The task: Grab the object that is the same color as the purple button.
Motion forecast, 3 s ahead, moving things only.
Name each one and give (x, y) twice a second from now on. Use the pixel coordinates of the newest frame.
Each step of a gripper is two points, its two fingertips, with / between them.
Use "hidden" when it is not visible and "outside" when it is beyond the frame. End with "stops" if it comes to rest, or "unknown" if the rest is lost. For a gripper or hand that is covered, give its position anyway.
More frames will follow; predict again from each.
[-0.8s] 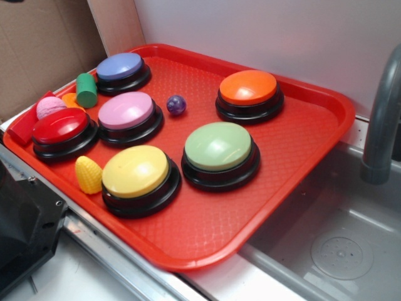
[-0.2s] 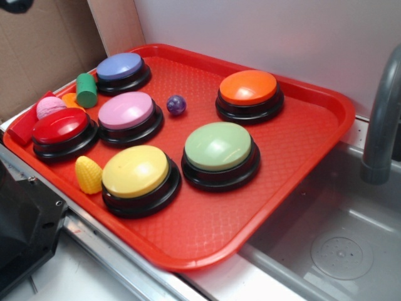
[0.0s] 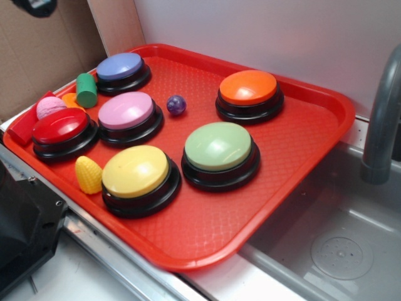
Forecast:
purple marble: (176, 105) (176, 105) (176, 105) (176, 105) (176, 105) hidden (147, 43)
robot's right gripper: (28, 1)/(52, 12) (95, 20)/(115, 37) (155, 64)/(169, 83) (176, 89)/(189, 108) (177, 100)/(188, 117) (174, 105)/(184, 118) (147, 48)/(162, 55)

